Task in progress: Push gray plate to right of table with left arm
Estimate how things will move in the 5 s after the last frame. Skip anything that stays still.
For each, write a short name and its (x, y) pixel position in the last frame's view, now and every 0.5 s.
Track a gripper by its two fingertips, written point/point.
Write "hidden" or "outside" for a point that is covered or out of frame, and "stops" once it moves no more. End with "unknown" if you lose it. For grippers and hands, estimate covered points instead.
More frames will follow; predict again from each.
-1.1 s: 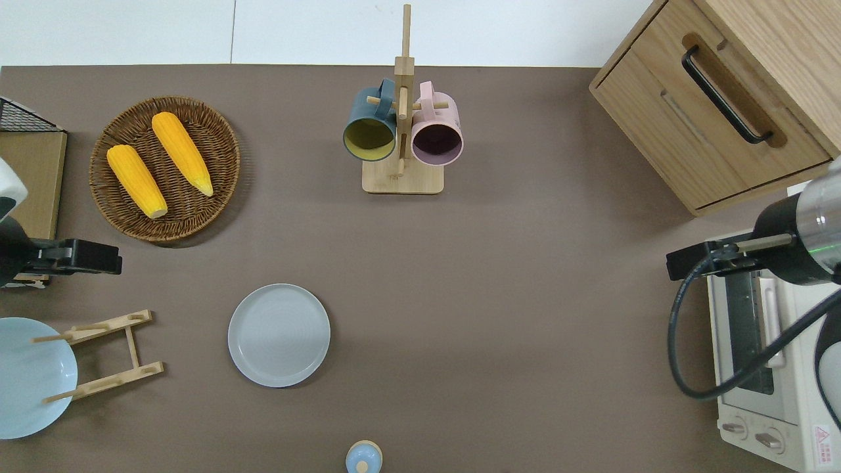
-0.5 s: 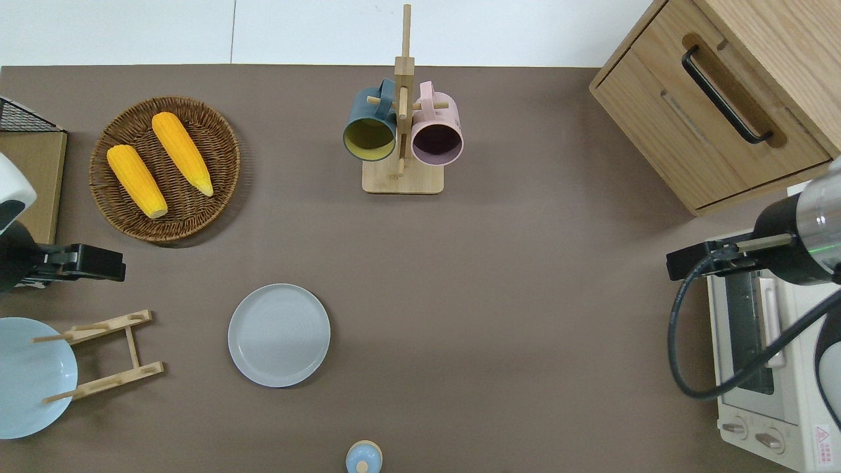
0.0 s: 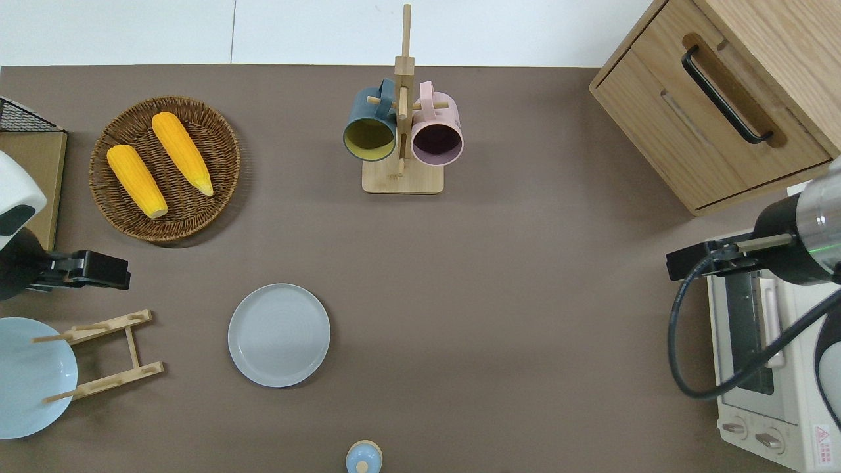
gray plate: (279, 335) (279, 335) (279, 335) (279, 335) (279, 335) (279, 335) (279, 335) (278, 336) (290, 338) (320, 338) (357, 333)
left gripper: (129, 280)/(126, 269) (153, 286)/(152, 275) (190, 311)/(189, 302) (221, 334)/(221, 326) (241, 350)/(241, 344) (257, 350)/(256, 345) (258, 349)/(256, 342) (251, 349)/(250, 340) (262, 348)/(262, 339) (294, 347)/(294, 338) (333, 343)/(333, 333)

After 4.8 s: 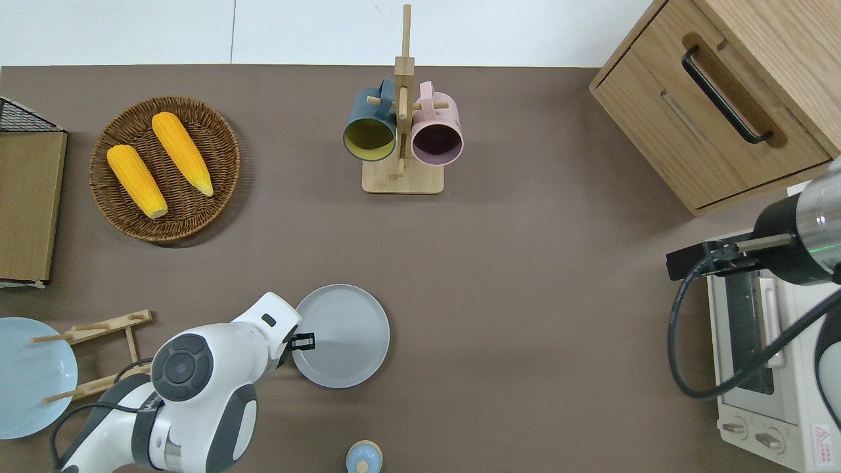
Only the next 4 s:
gray plate: (339, 336) (383, 329) (428, 328) (473, 327) (506, 324) (514, 323) stops
left gripper: (314, 346)/(314, 336) (362, 338)/(362, 329) (410, 338)/(409, 328) (458, 338)/(456, 328) (494, 336)/(491, 326) (498, 330)/(495, 321) (440, 320)/(438, 310) (337, 306)/(337, 296) (234, 293)/(235, 282)

